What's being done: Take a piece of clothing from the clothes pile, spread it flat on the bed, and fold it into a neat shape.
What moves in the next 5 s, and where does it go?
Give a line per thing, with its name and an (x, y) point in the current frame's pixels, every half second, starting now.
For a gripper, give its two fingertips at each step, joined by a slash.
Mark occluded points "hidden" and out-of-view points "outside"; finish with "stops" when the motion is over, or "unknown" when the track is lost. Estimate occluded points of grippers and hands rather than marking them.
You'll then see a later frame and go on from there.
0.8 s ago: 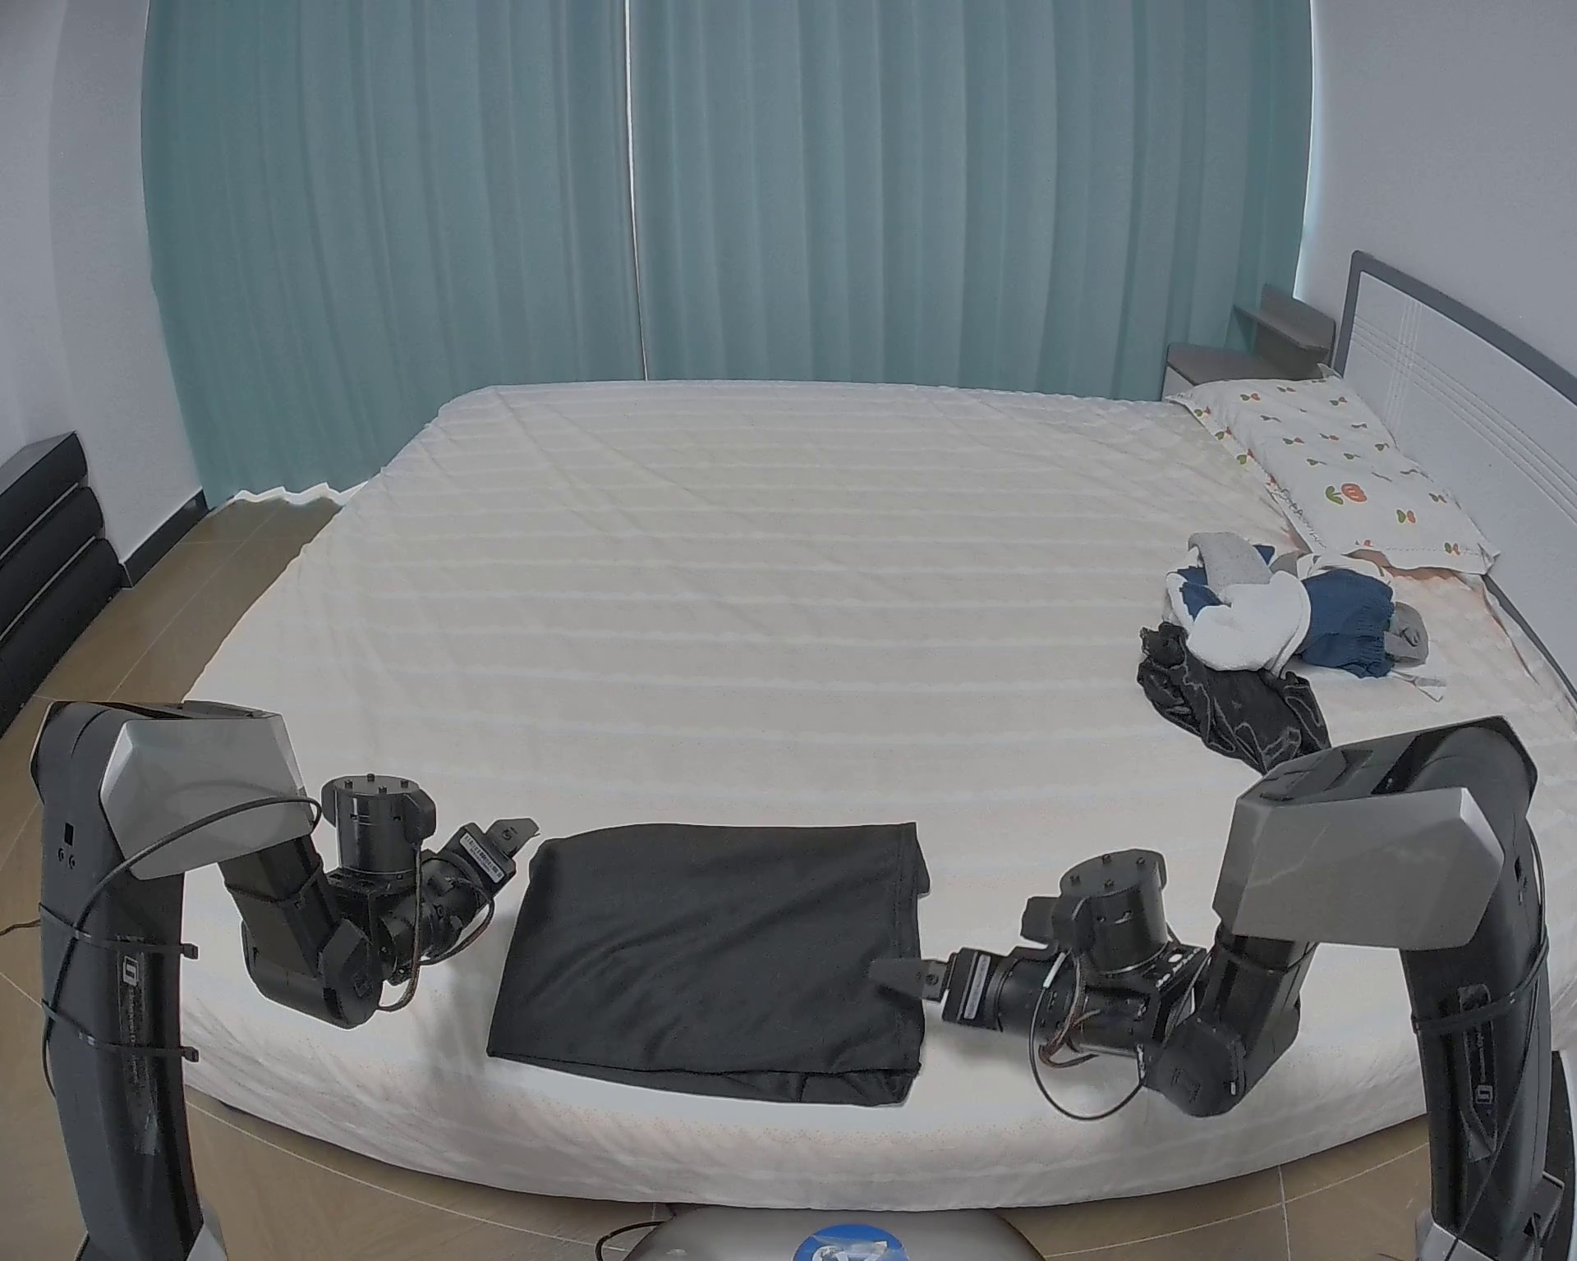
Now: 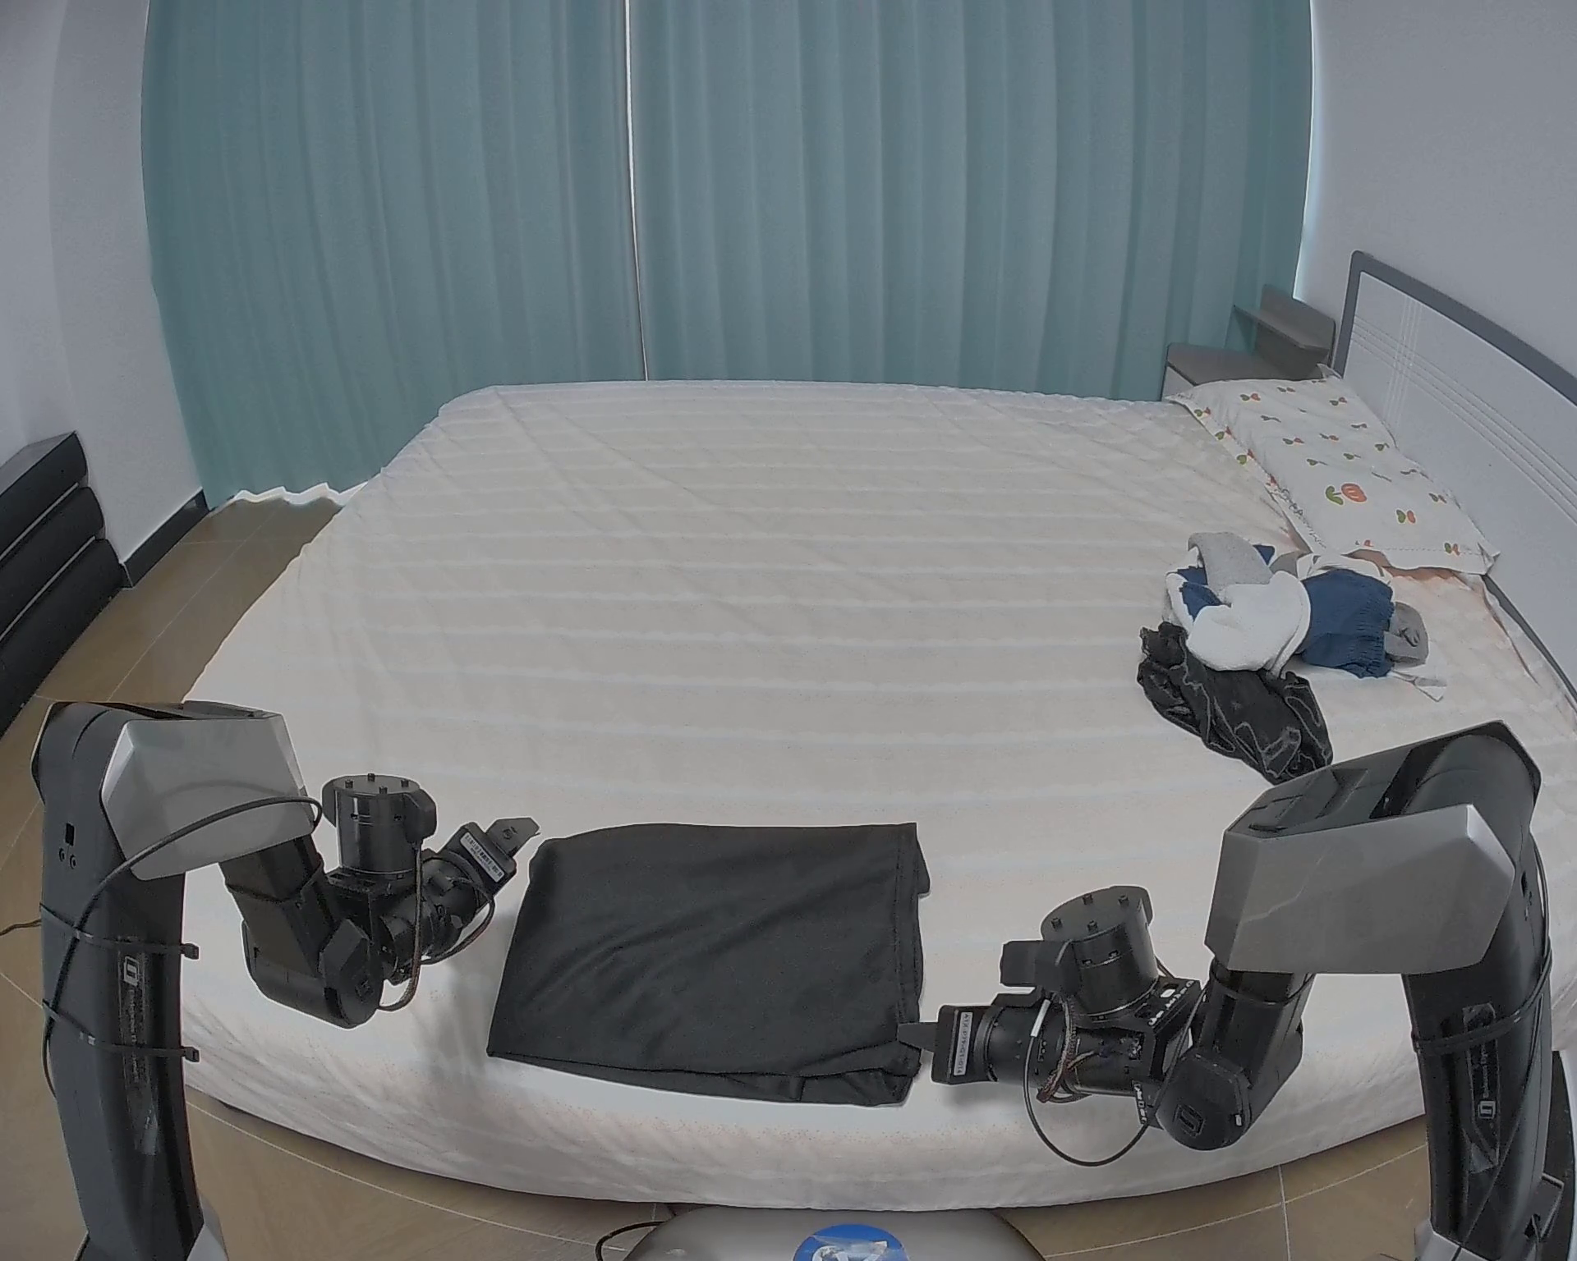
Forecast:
robot's left gripper: (472, 893)/(534, 826) (472, 893)/(535, 826) (472, 893)/(534, 826) (445, 858)/(506, 786) (336, 729)/(404, 653) (178, 774)/(255, 730) (103, 972)/(188, 1008) (108, 1040)/(203, 1101) (105, 1049)/(209, 1119) (109, 1051)/(213, 1125) (124, 1057)/(225, 1139)
robot's right gripper: (903, 1018)/(912, 1018) (918, 1029)/(923, 1028) (883, 1031)/(974, 1030) (990, 909)/(1077, 930) (1207, 772)/(1274, 812) (1428, 862)/(1479, 847) (1485, 1009)/(1555, 953) (1468, 1079)/(1554, 1014) (1478, 1067)/(1564, 1003) stops

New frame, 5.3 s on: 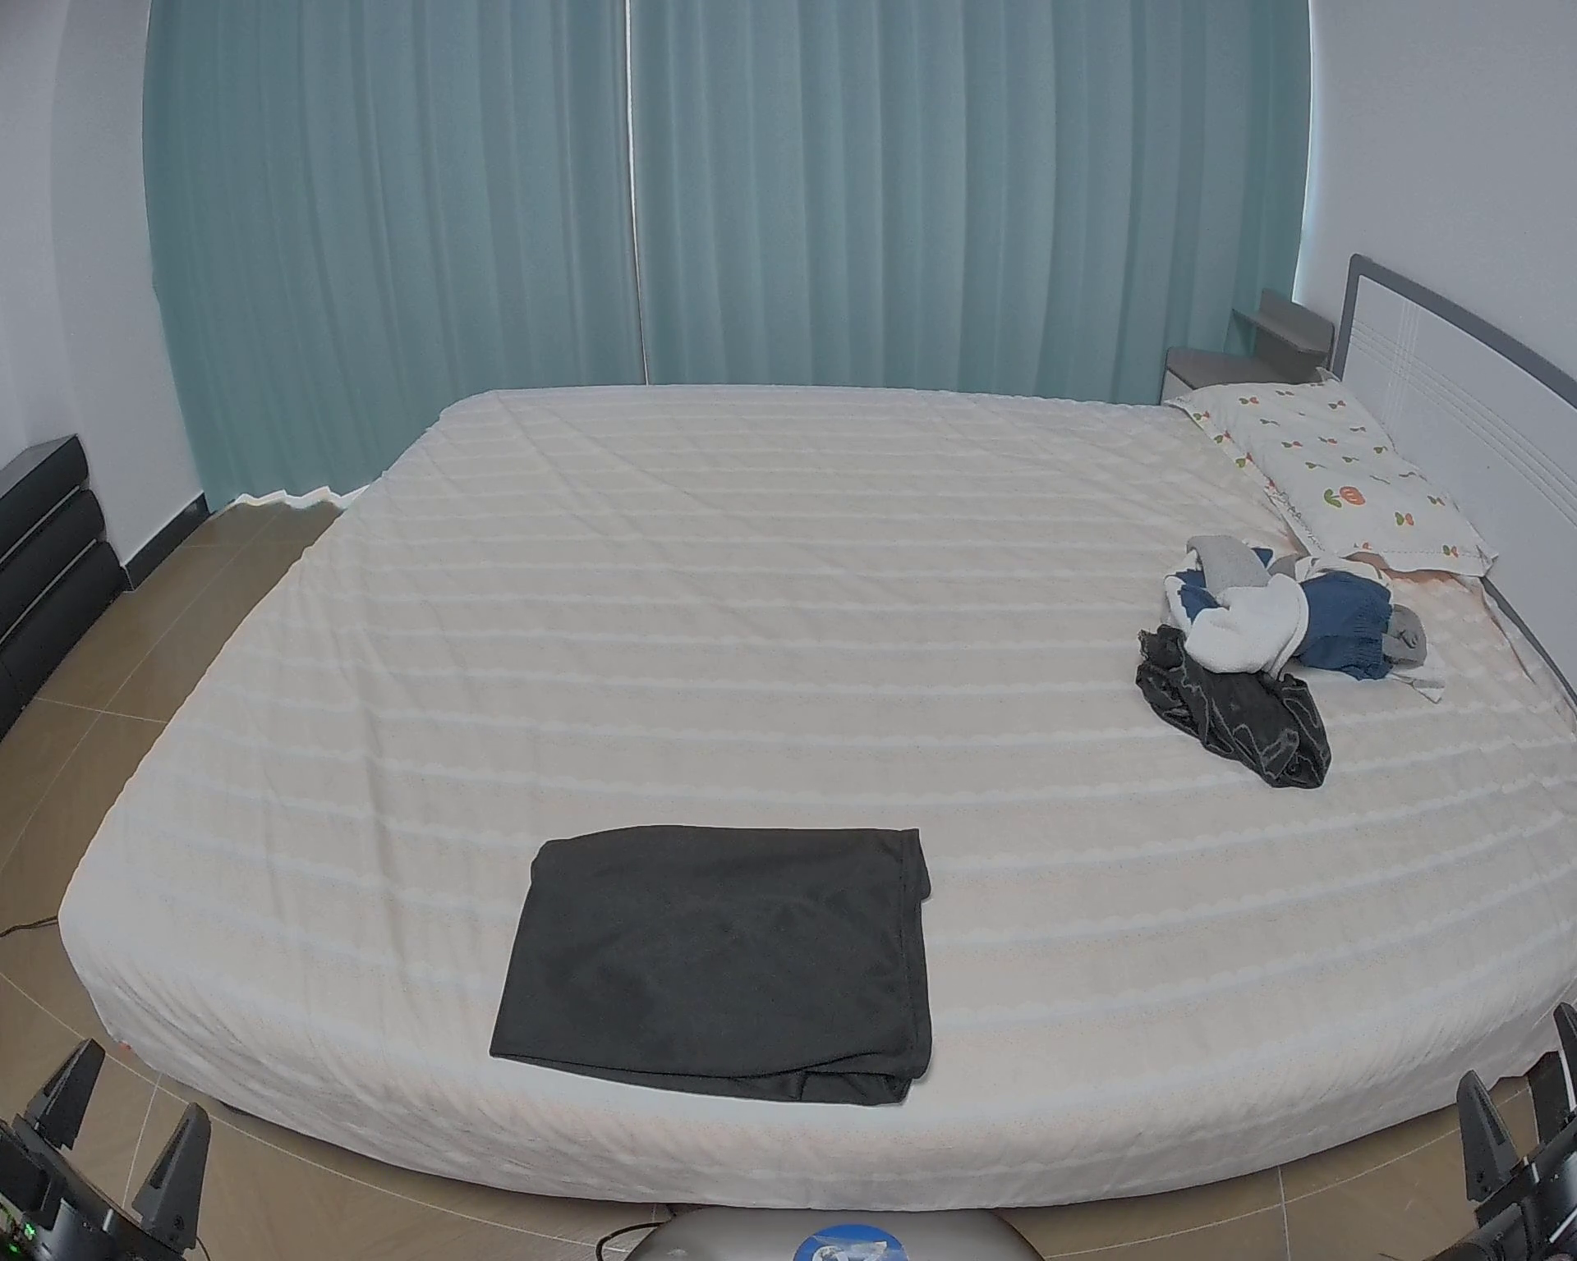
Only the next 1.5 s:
robot's left gripper: (98, 1045)/(198, 1110) (59, 1040)/(161, 1081) (71, 1050)/(181, 1106) (80, 1053)/(192, 1115)

